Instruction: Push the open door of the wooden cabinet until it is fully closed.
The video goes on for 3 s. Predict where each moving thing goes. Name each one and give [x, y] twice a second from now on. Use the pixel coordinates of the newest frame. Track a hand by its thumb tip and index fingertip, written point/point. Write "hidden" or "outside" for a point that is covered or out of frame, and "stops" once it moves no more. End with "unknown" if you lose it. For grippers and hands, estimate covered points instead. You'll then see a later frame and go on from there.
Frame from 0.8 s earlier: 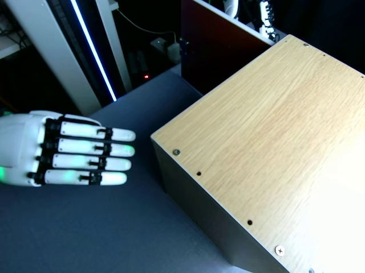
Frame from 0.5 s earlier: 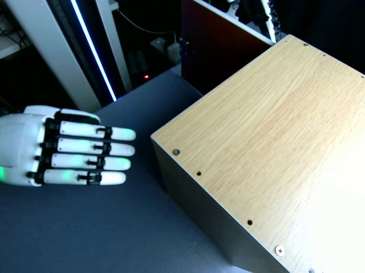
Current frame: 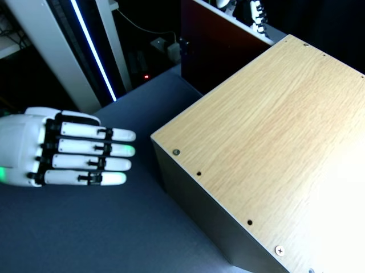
reddish-brown cabinet door: [220, 63] [212, 71] [205, 79] [198, 87] hidden hidden hidden
right robot hand: [220, 6]/[258, 35] [213, 13]/[253, 40] [206, 19]/[248, 45] [200, 26]/[242, 50] [199, 33]/[242, 56] [198, 41]/[242, 62] [198, 46]/[242, 66]

